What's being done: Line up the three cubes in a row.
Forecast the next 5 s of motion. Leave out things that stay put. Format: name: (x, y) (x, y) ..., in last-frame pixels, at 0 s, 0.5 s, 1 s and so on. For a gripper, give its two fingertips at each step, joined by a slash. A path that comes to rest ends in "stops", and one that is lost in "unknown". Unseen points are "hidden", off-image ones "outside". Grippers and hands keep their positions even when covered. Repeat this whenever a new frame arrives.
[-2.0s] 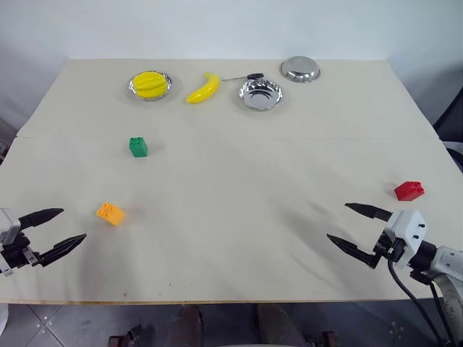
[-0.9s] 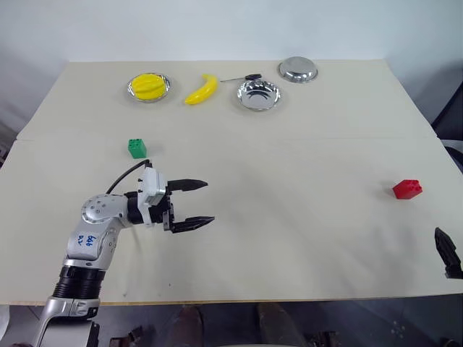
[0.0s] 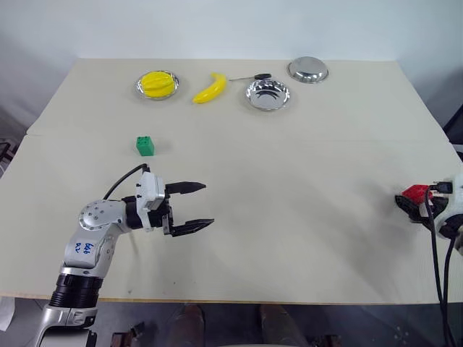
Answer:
red toy cube: (417, 194) (420, 194) (353, 205) (313, 215) (306, 214) (303, 215) (301, 215) (303, 216) (304, 216) (307, 216) (308, 216)
orange toy cube: hidden hidden hidden (113, 213) (113, 213) (113, 213) (112, 213) (115, 212) (115, 211) (119, 208) (121, 207)
left gripper: (206, 186)/(215, 220) (207, 186)/(215, 220) (200, 194)/(204, 231) (200, 201)/(202, 236) (189, 189)/(195, 225) (177, 175)/(186, 211) (98, 171)/(119, 196) (48, 175)/(80, 187) (103, 148)/(140, 155) (123, 139)/(161, 144) (121, 147)/(154, 153)
right gripper: (430, 184)/(395, 196) (422, 186)/(404, 189) (338, 196)/(337, 214) (298, 209)/(302, 225) (298, 196)/(302, 221) (303, 181)/(307, 217) (308, 180)/(307, 220) (305, 179)/(299, 220) (300, 171)/(294, 213) stops

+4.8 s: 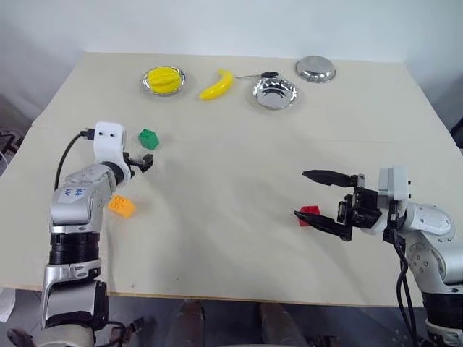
red toy cube: (309, 216) (307, 215) (307, 215) (308, 215) (312, 216) (318, 219) (318, 219) (315, 218) (306, 215) stops
green toy cube: (148, 140) (147, 140) (169, 145) (220, 178) (251, 217) (262, 218) (266, 218) (265, 217) (255, 216) stops
orange toy cube: (122, 206) (119, 208) (120, 208) (121, 207) (126, 205) (135, 202) (134, 202) (129, 203) (118, 209) stops
left gripper: (115, 150)/(152, 155) (130, 142)/(156, 149) (165, 142)/(180, 153) (221, 173)/(227, 189) (251, 210)/(254, 227) (262, 211)/(265, 228) (268, 208)/(270, 234) (259, 180)/(256, 215) (132, 151)/(149, 178) (47, 224)/(71, 240) (88, 219)/(114, 234)
right gripper: (302, 173)/(294, 212) (301, 173)/(292, 212) (316, 181)/(306, 219) (346, 199)/(335, 238) (352, 203)/(342, 244) (347, 197)/(337, 238) (362, 211)/(354, 249) (359, 205)/(352, 244) (331, 187)/(324, 227) (306, 189)/(304, 235) (301, 195)/(302, 241)

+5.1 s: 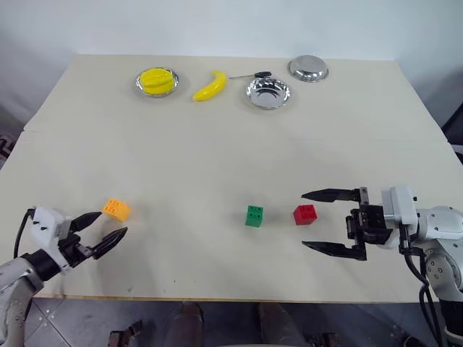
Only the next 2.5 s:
orange toy cube: (116, 210) (122, 212) (176, 194) (223, 205) (214, 211) (207, 214)
left gripper: (102, 213)/(127, 228) (121, 207)/(137, 214) (178, 186)/(185, 206) (225, 197)/(226, 217) (217, 202)/(218, 223) (214, 206)/(211, 232)
right gripper: (301, 196)/(302, 242) (301, 202)/(300, 246) (327, 204)/(320, 244) (344, 215)/(333, 256) (343, 213)/(331, 254) (341, 213)/(328, 254)

